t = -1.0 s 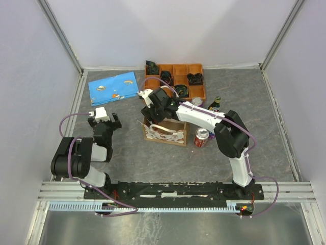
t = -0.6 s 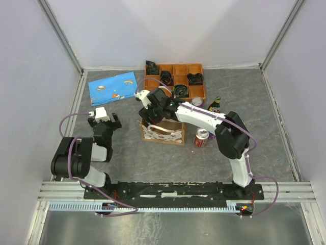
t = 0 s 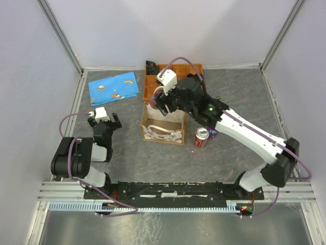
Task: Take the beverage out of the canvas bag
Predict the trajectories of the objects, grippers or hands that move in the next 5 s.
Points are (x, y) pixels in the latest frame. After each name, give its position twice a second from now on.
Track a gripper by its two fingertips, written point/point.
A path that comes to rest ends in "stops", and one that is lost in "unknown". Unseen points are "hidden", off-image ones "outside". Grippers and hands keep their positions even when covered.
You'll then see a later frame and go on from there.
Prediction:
red soda can: (157, 102) hidden hidden (196, 117) (194, 120) stops
robot's right gripper: (156, 104)/(166, 93) (194, 101)/(209, 94) (200, 112)/(213, 106) (191, 116)/(203, 111) (189, 121)/(201, 116) (188, 123)/(200, 119) (187, 123)/(203, 117) (188, 120)/(204, 114) (219, 99)/(240, 100) (258, 102)/(275, 112) (251, 112)/(267, 122)

